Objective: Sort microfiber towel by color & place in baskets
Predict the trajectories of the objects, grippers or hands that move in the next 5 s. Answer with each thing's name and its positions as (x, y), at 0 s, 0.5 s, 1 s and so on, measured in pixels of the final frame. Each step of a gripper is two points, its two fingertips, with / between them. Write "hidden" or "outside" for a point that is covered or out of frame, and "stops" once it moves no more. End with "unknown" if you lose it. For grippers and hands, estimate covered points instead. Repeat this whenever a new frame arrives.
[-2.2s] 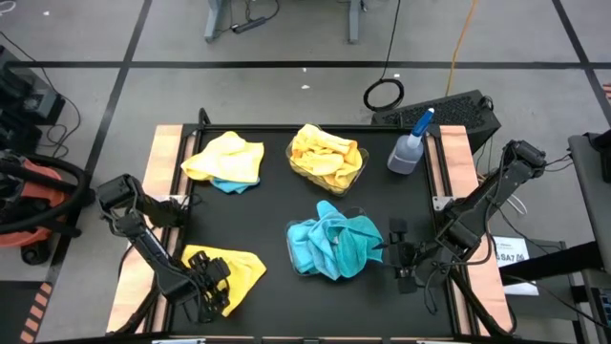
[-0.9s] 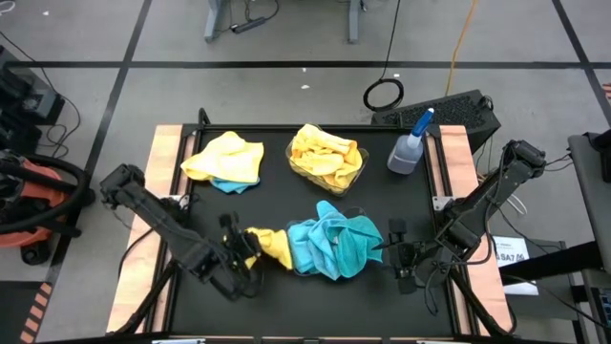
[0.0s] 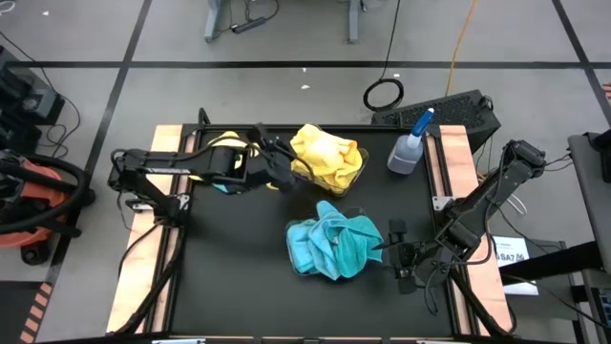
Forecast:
yellow microfiber towel: (258, 173) (279, 175) (297, 168) (306, 160) (310, 157) stops
robot's left gripper: (290, 146)/(291, 147) (299, 150)/(299, 151) (303, 146)/(304, 147) (318, 132)/(318, 133) (321, 147)/(321, 148) (317, 150)/(317, 152) (313, 138)/(314, 150) (304, 134)/(304, 147) (281, 154)/(280, 169) (254, 162)/(254, 177) (242, 152)/(246, 164)

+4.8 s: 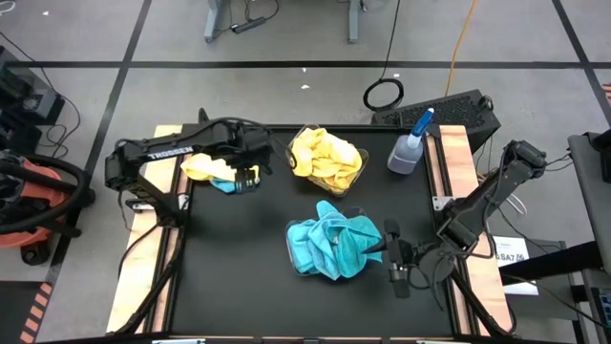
yellow microfiber towel: (225, 160) (225, 160) (225, 160) (229, 156) (233, 153) (245, 154) (267, 163) (275, 177) (283, 191) (293, 199) (312, 183)
robot's left gripper: (249, 159)/(250, 173) (229, 140)/(237, 149) (216, 145)/(226, 151) (225, 157)/(226, 157) (229, 149)/(229, 149) (235, 136)/(235, 136) (260, 149)/(260, 149) (281, 166)/(281, 166) (306, 192)/(306, 192) (302, 220)/(302, 220) (286, 204)/(286, 205)
robot's right gripper: (364, 271)/(362, 254) (363, 268)/(362, 251) (363, 268)/(361, 251) (364, 268)/(362, 251) (361, 260)/(360, 243) (346, 238)/(348, 221) (321, 206)/(329, 185) (300, 196)/(307, 172) (278, 200)/(282, 176) (270, 189)/(272, 179) (296, 166)/(296, 166)

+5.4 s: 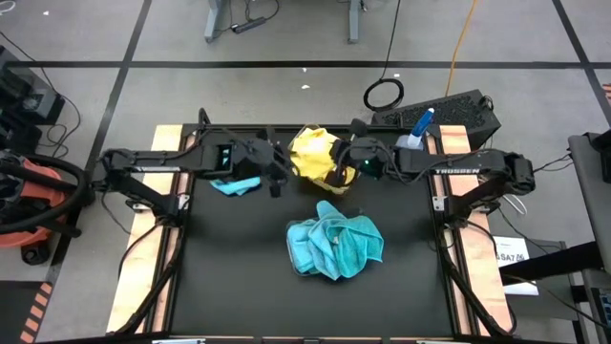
robot's left gripper: (295, 153)/(297, 162) (305, 160)/(307, 171) (304, 159)/(306, 170) (300, 171)/(300, 183) (284, 180)/(284, 192) (317, 166)/(319, 177) (323, 155)/(326, 169) (324, 150)/(324, 151) (317, 151)/(317, 151) stops
robot's right gripper: (323, 144)/(323, 144) (329, 143)/(329, 143) (328, 160)/(328, 160) (330, 163)/(332, 159) (336, 171)/(341, 159) (336, 171)/(341, 159) (336, 171)/(341, 159) (338, 172)/(343, 160) (340, 173)/(345, 161) (330, 163)/(335, 150) (325, 156)/(328, 149)

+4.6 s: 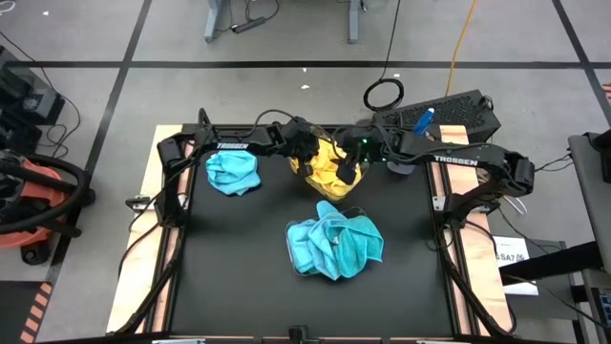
blue microfiber towel: (233, 171) (233, 171) (233, 171) (233, 171) (233, 171) (233, 171) (233, 172) (237, 174) (243, 177) (249, 179) (268, 190)
robot's left gripper: (316, 155)/(316, 155) (316, 155)/(316, 156) (309, 150)/(310, 157) (284, 137)/(285, 146) (256, 132)/(259, 140) (243, 154)/(246, 161) (236, 157)/(243, 168) (230, 161)/(242, 174) (241, 179)/(243, 182) (249, 181)/(249, 182) (267, 186)/(267, 187)
robot's right gripper: (330, 160)/(335, 147) (323, 154)/(325, 150) (324, 155)/(324, 155) (324, 157)/(324, 157) (323, 165)/(323, 165) (324, 170)/(325, 166) (328, 170)/(332, 158) (337, 175)/(340, 162) (342, 191)/(344, 177) (349, 207)/(350, 194) (351, 219)/(351, 204)

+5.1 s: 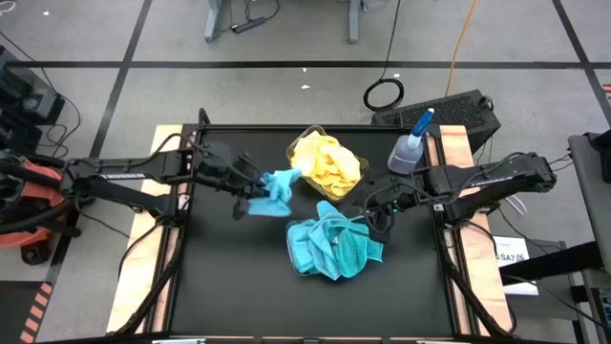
blue microfiber towel: (273, 193) (307, 229) (320, 228) (317, 230) (314, 232) (314, 233) (316, 232) stops
robot's left gripper: (273, 191)/(273, 192) (302, 229)/(302, 230) (320, 228)/(319, 229) (321, 228)/(321, 230) (321, 231)/(320, 233) (316, 221)/(312, 234) (300, 211)/(295, 229) (271, 200)/(265, 219) (250, 182)/(247, 201) (235, 173)/(235, 192) (233, 179)/(233, 197)
robot's right gripper: (352, 221)/(351, 206) (357, 227)/(356, 213) (355, 235)/(354, 219) (335, 240)/(335, 224) (324, 237)/(324, 222) (324, 241)/(324, 227) (324, 244)/(325, 230) (329, 242)/(329, 227) (351, 228)/(349, 210) (375, 215)/(374, 196) (384, 214)/(383, 196)

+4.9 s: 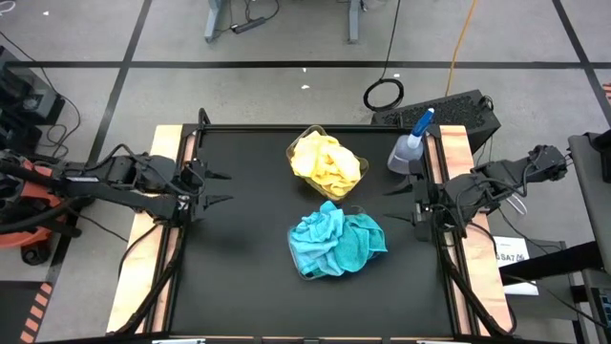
robot's left gripper: (233, 178)/(233, 196) (238, 188)/(237, 205) (243, 193)/(243, 209) (239, 184)/(241, 198) stops
robot's right gripper: (384, 214)/(382, 195) (385, 218)/(383, 201) (383, 223)/(381, 207) stops

